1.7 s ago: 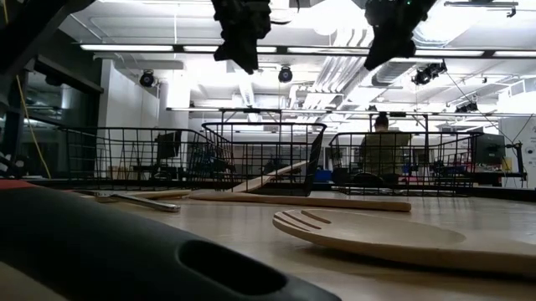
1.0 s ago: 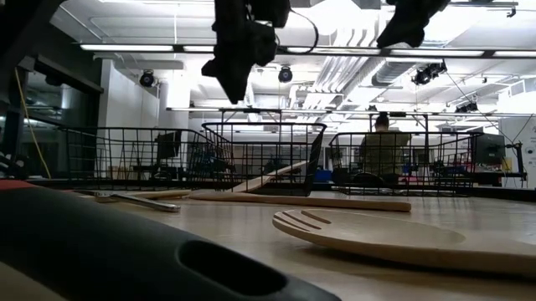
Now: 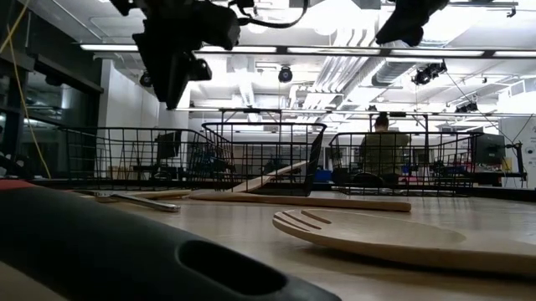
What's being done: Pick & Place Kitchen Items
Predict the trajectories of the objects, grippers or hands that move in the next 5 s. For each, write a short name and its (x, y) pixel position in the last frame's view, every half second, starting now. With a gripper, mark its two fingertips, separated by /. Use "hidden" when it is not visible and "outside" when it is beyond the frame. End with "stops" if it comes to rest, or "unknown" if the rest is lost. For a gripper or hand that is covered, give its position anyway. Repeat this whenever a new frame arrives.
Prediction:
metal table knife: (124, 199) (124, 199) (124, 199) (124, 199) (134, 199) (139, 198) (143, 196) (168, 160) (244, 79) (308, 29) (310, 31)
robot's left gripper: (172, 110)/(165, 104) (163, 149)/(144, 140) (146, 188)/(109, 186) (148, 203)/(115, 206) (140, 207)/(118, 209) (129, 209)/(123, 209) (128, 206)/(123, 206) (162, 169)/(159, 169) (247, 82)/(246, 81) (307, 30)/(307, 29) (318, 14)/(320, 13)
robot's right gripper: (377, 38)/(377, 42) (376, 38)/(376, 42) (376, 38)/(376, 42) (376, 41)/(377, 44) (377, 43)/(377, 46) (377, 43)/(377, 46) (377, 43)/(377, 46) (377, 43)/(377, 46) (375, 29)/(374, 34) (373, 16)/(371, 21) (371, 5)/(366, 17)

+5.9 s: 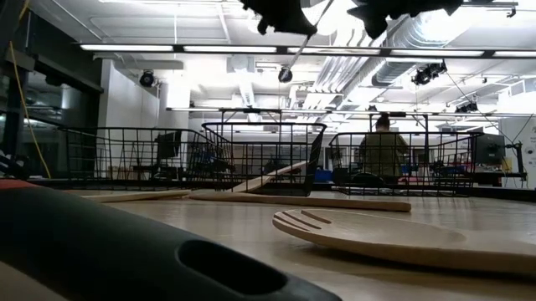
metal table knife: (312, 33) (324, 27) (327, 25) (332, 30) (339, 40) (346, 55) (353, 86) (362, 111) (368, 121) (375, 130) (384, 142)
robot's left gripper: (313, 31)/(315, 30) (328, 23)/(329, 22) (330, 18)/(331, 17) (330, 19)/(331, 18) (309, 31)/(317, 24) (260, 52)/(266, 51) (239, 69)/(242, 67) (221, 80)/(223, 78) (219, 82)/(220, 79) stops
robot's right gripper: (356, 1)/(348, 14) outside/(336, 2) outside outside (328, 10)/(328, 11) (334, 57)/(334, 58) (345, 95)/(346, 95) (354, 117)/(355, 117) (362, 127)/(363, 127) (365, 134)/(366, 134) (375, 149)/(376, 149)

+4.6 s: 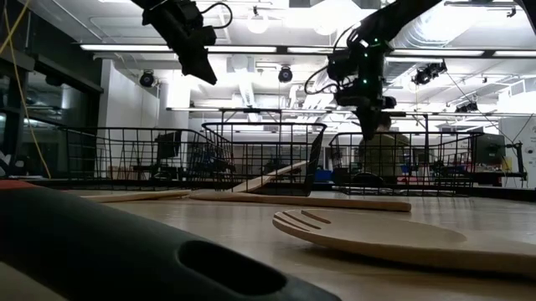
metal table knife: (376, 131) (384, 144) (389, 157) (400, 191) stops
robot's left gripper: (215, 84)/(217, 82) (216, 83)/(217, 81) (216, 83)/(217, 80) (216, 83)/(217, 81) (208, 88)/(210, 84) (197, 93)/(201, 89) (172, 86)/(176, 83) (164, 76)/(169, 76) (70, 98)/(83, 98) outside/(10, 149) outside
robot's right gripper: (368, 138)/(368, 138) (376, 151)/(376, 151) (380, 159)/(381, 158) (377, 158)/(379, 157) (357, 132)/(361, 132) (320, 80)/(323, 84) (326, 53)/(327, 58) (330, 44)/(331, 49) stops

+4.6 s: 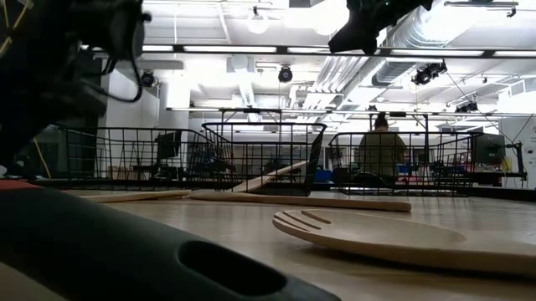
red spatula with wooden handle: hidden hidden hidden hidden hidden hidden hidden hidden (18, 194) (38, 194) (44, 196)
robot's left gripper: outside outside outside outside outside outside outside outside/(1, 207) outside (21, 194)/(21, 194) (16, 192)/(17, 192)

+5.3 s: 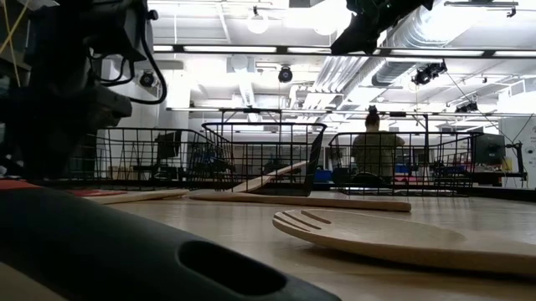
red spatula with wooden handle: (44, 196) (44, 196) (45, 196) (45, 196) (39, 171) (85, 101) (146, 66) (159, 70) (150, 103) (145, 120) (142, 132)
robot's left gripper: (38, 182)/(53, 182) (38, 191)/(65, 193) (22, 216)/(42, 220) (26, 212)/(35, 214) (52, 175)/(60, 175) (132, 90)/(138, 87) (173, 48)/(177, 47) (179, 52)/(182, 53) (171, 99)/(173, 102) (164, 124)/(165, 126) (163, 133)/(164, 134)
robot's right gripper: (332, 49)/(333, 53) (332, 49)/(333, 53) (334, 51)/(334, 55) (336, 53)/(336, 57) (336, 53)/(336, 57) (336, 52)/(336, 56) (336, 52)/(336, 56) (336, 55)/(337, 59) (338, 61)/(340, 63) stops

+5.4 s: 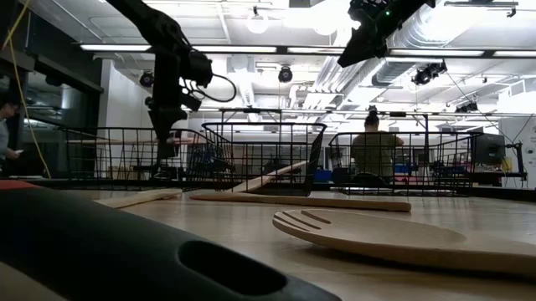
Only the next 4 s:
red spatula with wooden handle: (139, 141) (134, 165) (131, 176) stops
robot's left gripper: (162, 142)/(163, 143) (162, 144)/(165, 147) (154, 144)/(158, 147) (157, 126)/(163, 128) (168, 103)/(177, 103) (184, 89)/(193, 87) (174, 82)/(183, 79) (140, 100)/(125, 90) (113, 126)/(28, 104)
robot's right gripper: (340, 63)/(342, 66) (340, 63)/(342, 66) (340, 63)/(342, 66) (340, 63)/(342, 66) (338, 59)/(339, 63) (339, 53)/(340, 58) (342, 55)/(342, 60) (347, 59)/(348, 64) (355, 63)/(355, 69)

